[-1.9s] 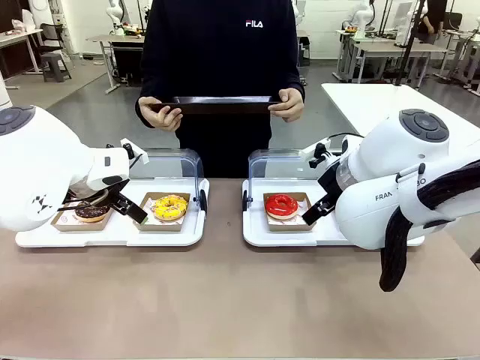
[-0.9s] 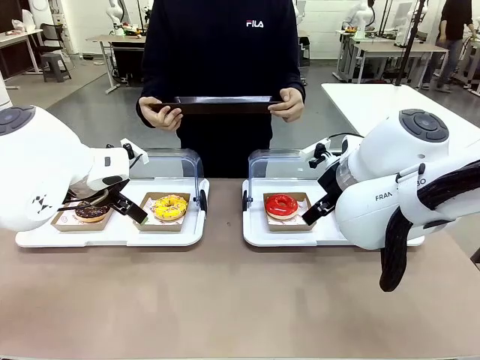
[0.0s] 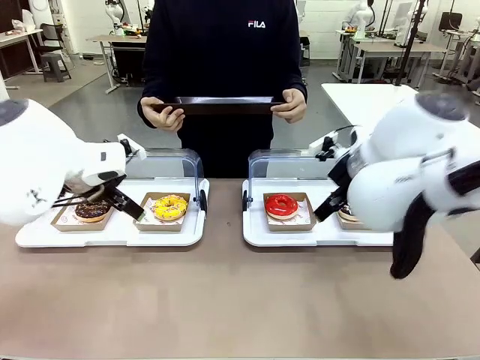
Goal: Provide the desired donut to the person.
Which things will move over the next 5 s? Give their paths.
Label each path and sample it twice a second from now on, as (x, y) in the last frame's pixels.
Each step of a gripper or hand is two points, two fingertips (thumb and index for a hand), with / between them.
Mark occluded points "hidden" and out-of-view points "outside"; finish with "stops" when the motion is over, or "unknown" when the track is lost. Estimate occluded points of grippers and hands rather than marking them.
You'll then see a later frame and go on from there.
dark serving tray: (218, 106) (217, 106) (217, 104) (217, 104) (217, 104) (216, 104) (214, 103) (217, 104) (225, 104) (237, 104) (238, 105)
hand on the left: (163, 102)/(172, 108) (163, 103)/(171, 108) (161, 102)/(169, 107) (163, 101)/(171, 106) (163, 101)/(171, 106) (161, 100)/(170, 106) (160, 100)/(168, 106) (162, 101)/(170, 107) (168, 99)/(180, 123) (173, 123)/(161, 145) (171, 130)/(156, 149)
hand on the right: (287, 101)/(271, 109) (287, 99)/(270, 108) (285, 98)/(269, 106) (286, 97)/(270, 106) (286, 97)/(270, 106) (283, 98)/(269, 106) (281, 98)/(267, 106) (283, 100)/(268, 108) (289, 101)/(275, 111) (300, 101)/(286, 110) (301, 102)/(287, 111)
robot's left gripper: (142, 219)/(118, 203) (89, 200)/(73, 185) (30, 194)/(20, 178) (13, 193)/(6, 174) (5, 180)/outside outside stops
robot's right gripper: (339, 201)/(314, 219) (407, 171)/(397, 196) (465, 167)/(464, 197) (477, 172)/(478, 203) (478, 165)/(478, 198) (475, 159)/(475, 192) (477, 150)/(474, 185) stops

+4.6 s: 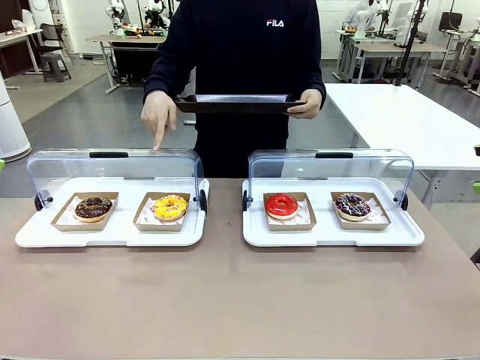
dark serving tray: (240, 103) (238, 105) (235, 107) (232, 106) stops
hand on the left: (174, 129)/(156, 149) (170, 130)/(156, 149) (166, 130)/(156, 149) stops
robot's left gripper: (1, 167)/outside (1, 167)/outside (1, 167)/outside (47, 191)/(46, 165) (110, 236)/(119, 206) (132, 231)/(142, 203) (137, 229)/(145, 203) (141, 229)/(145, 214) (140, 231)/(144, 219) (142, 228)/(143, 227) (143, 229)/(143, 228)

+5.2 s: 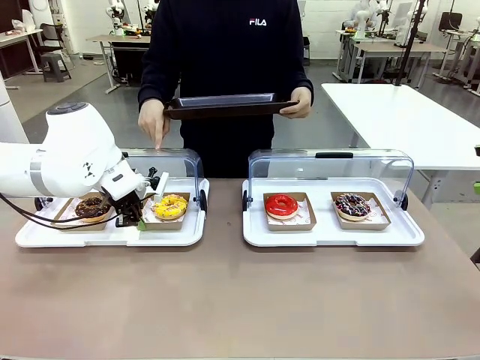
yellow sprinkled donut in a cardboard box: (163, 210) (145, 200) (127, 191) (101, 181) (106, 182) (106, 182) (106, 182) (106, 182) (106, 182) (109, 177) (132, 148)
dark serving tray: (229, 106) (230, 106) (230, 106) (227, 105) (226, 104) (224, 111) (222, 119) (223, 136) stops
hand on the left: (167, 132)/(157, 149) (167, 132)/(158, 149) (167, 132)/(158, 149) (163, 133)/(159, 149) (159, 103)/(169, 115) (158, 113)/(159, 123) (157, 124)/(148, 131) (153, 141)/(143, 141) (152, 142)/(142, 143) (150, 140)/(140, 144) (147, 131)/(138, 143)
hand on the right: (293, 101)/(280, 111) (290, 96)/(278, 111) (287, 92)/(276, 111) (284, 94)/(269, 112) (283, 94)/(265, 112) (285, 100)/(280, 117) (286, 105)/(294, 121) (297, 132)/(306, 146) stops
robot's left gripper: (143, 228)/(143, 228) (134, 219)/(134, 219) (100, 212)/(100, 212) (64, 204)/(64, 203) (70, 204)/(71, 203) (70, 204)/(71, 203) (71, 204)/(71, 203) (71, 204)/(71, 203) (71, 204)/(71, 203) (71, 204)/(71, 203) (91, 169)/(92, 168)

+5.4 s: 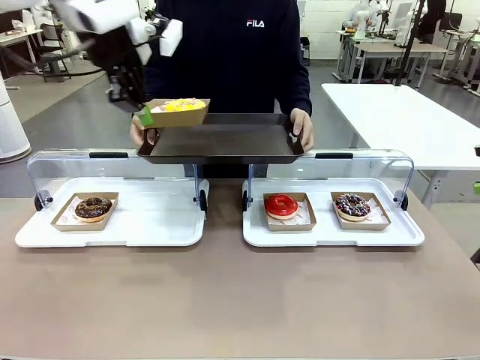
yellow sprinkled donut in a cardboard box: (175, 112) (191, 126) (192, 130) (191, 133) (191, 133) (191, 133) (191, 132) (191, 129) (191, 124) (193, 118) (194, 117)
dark serving tray: (221, 139) (221, 139) (221, 139) (221, 139) (221, 139) (221, 139) (221, 137) (220, 134) (219, 128) (220, 122) (220, 121)
hand on the left: (151, 141)/(139, 145) (145, 128)/(139, 145) (145, 128)/(139, 145) (145, 128)/(139, 145) (145, 128)/(139, 145) (145, 128)/(139, 146) (147, 127)/(141, 144) (150, 125)/(144, 139) (152, 121)/(146, 134) (158, 118)/(152, 130) outside
hand on the right: (295, 133)/(304, 147) (295, 133)/(304, 147) (295, 133)/(304, 147) (295, 133)/(304, 147) (295, 133)/(304, 147) (295, 133)/(304, 147) (296, 130)/(303, 146) (296, 123)/(301, 142) (290, 117)/(296, 136) (285, 116)/(292, 129) (282, 121)/(289, 128)
robot's left gripper: (148, 123)/(148, 123) (170, 134)/(171, 133) (170, 137)/(171, 134) (166, 143)/(173, 125) (166, 140)/(173, 126) stops

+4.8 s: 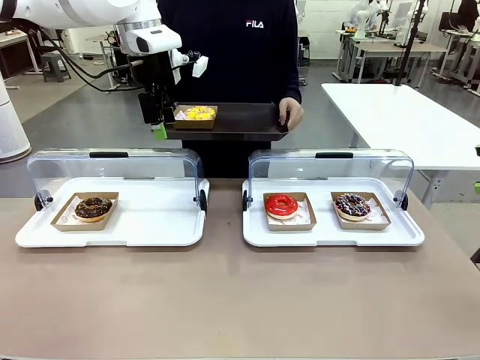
yellow sprinkled donut in a cardboard box: (194, 117) (194, 116) (194, 115) (194, 114) (191, 113) (190, 113) (189, 113) (189, 113) (188, 112) (186, 111) (176, 112)
dark serving tray: (220, 121) (221, 121) (221, 120) (220, 119) (217, 118) (216, 118) (215, 118) (215, 118) (214, 118) (212, 115) (203, 117)
hand on the left: outside outside outside (163, 113)/(152, 124) (160, 112)/(149, 122) (160, 112)/(148, 122) (159, 112)/(148, 123) (158, 112)/(148, 122) (157, 112)/(147, 121) (155, 111)/(145, 119) (145, 111)/(135, 120)
hand on the right: (282, 123)/(289, 128) (282, 119)/(289, 127) (282, 119)/(290, 126) (283, 116)/(290, 124) (280, 113)/(287, 123) (278, 113)/(285, 123) (276, 113)/(284, 123) (275, 113)/(283, 123) (275, 113)/(283, 123) (359, 130)/(379, 141) (356, 133)/(377, 146)
robot's left gripper: (163, 139)/(172, 124) (163, 139)/(172, 124) (163, 139)/(172, 124) (104, 139)/(107, 122) (39, 192)/(39, 168) (21, 181)/(21, 157) (18, 167)/(15, 142) (27, 162)/(23, 138) (23, 160)/(19, 136) stops

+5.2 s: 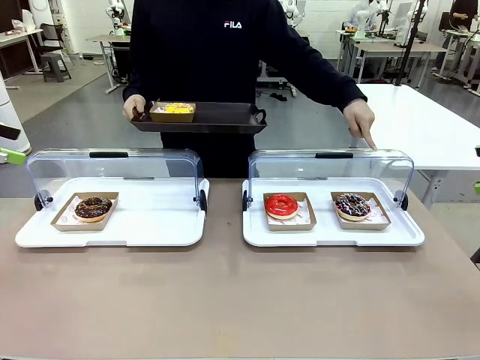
yellow sprinkled donut in a cardboard box: (173, 112) (175, 112) (186, 110) stops
dark serving tray: (199, 118) (201, 117) (212, 116) stops
hand on the left: (140, 111)/(131, 120) (143, 112)/(133, 120) (155, 110)/(145, 117) stops
robot's right gripper: (477, 154)/(475, 188) (477, 154)/(475, 188) (477, 154)/(475, 188) (477, 154)/(475, 188) (472, 154)/(471, 188) (412, 172)/(414, 205) (378, 198)/(382, 228) (375, 202)/(380, 229) (377, 204)/(383, 230) (379, 222)/(379, 226) (378, 223)/(379, 228)

